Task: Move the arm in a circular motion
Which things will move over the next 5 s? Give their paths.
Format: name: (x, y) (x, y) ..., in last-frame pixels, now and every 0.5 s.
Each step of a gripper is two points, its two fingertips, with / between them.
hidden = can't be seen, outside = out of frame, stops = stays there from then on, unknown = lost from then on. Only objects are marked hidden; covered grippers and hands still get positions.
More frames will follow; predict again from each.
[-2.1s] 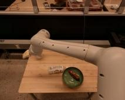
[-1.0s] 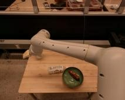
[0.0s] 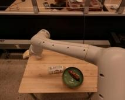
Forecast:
robot's right gripper: (40, 57)/(25, 58) (38, 60)/(32, 61) (48, 69)/(47, 69) (64, 67)/(63, 67) (77, 61)/(76, 61) (73, 51)/(73, 51) (59, 46)/(58, 45) (44, 49)/(43, 48) (37, 56)/(36, 57) (47, 68)/(46, 68) (68, 66)/(67, 66)

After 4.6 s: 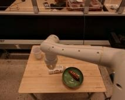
robot's right gripper: (51, 68)/(50, 68) (71, 65)/(70, 64) (77, 52)/(77, 52) (59, 49)/(58, 49) (45, 50)/(44, 50) (38, 59)/(37, 59) (45, 69)/(44, 69) (63, 70)/(62, 70) (73, 69)/(72, 69) (76, 70)/(75, 70) (80, 65)/(79, 65)

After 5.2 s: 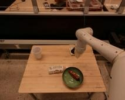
robot's right gripper: (77, 58)/(76, 58) (62, 47)/(61, 47) (46, 53)/(46, 52) (41, 67)/(40, 66) (62, 75)/(61, 74) (80, 71)/(79, 70) (72, 54)/(71, 54) (53, 47)/(52, 47) (36, 57)/(35, 57) (48, 80)/(47, 80) (74, 86)/(73, 86)

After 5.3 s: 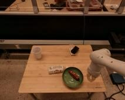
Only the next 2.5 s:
robot's right gripper: (89, 80)/(88, 80) (83, 59)/(82, 58) (55, 51)/(54, 51) (40, 60)/(39, 59) (56, 79)/(55, 79) (80, 88)/(79, 88)

